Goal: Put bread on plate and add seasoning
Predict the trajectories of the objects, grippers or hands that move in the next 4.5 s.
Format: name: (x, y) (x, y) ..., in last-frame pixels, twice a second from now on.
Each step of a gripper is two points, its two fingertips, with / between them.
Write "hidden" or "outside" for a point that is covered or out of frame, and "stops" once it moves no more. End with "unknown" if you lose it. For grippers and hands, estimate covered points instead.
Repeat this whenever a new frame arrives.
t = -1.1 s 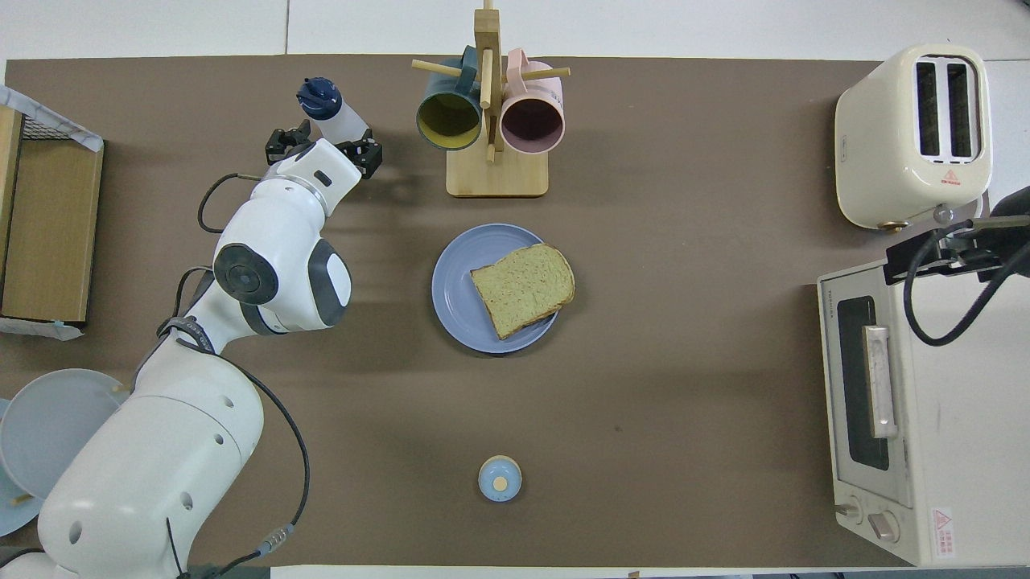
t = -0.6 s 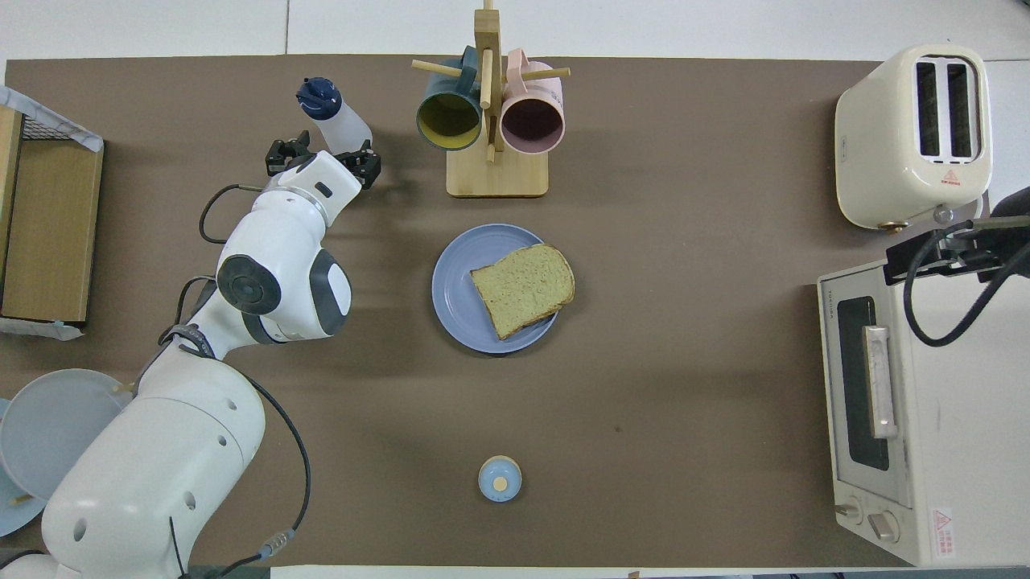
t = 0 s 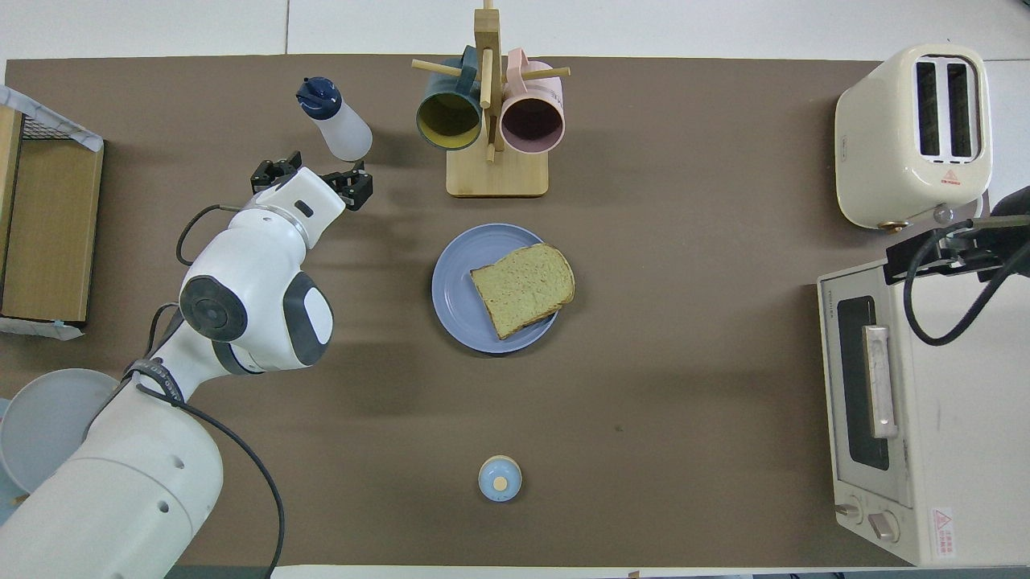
robot's left gripper: (357, 162)/(299, 155) (365, 189)/(305, 179) (372, 216)/(313, 204) (362, 240)/(299, 225) (251, 250)/(175, 234) (166, 272)/(80, 258) (90, 300)/outside (116, 277)/(25, 270) (85, 272)/outside (84, 273)/outside

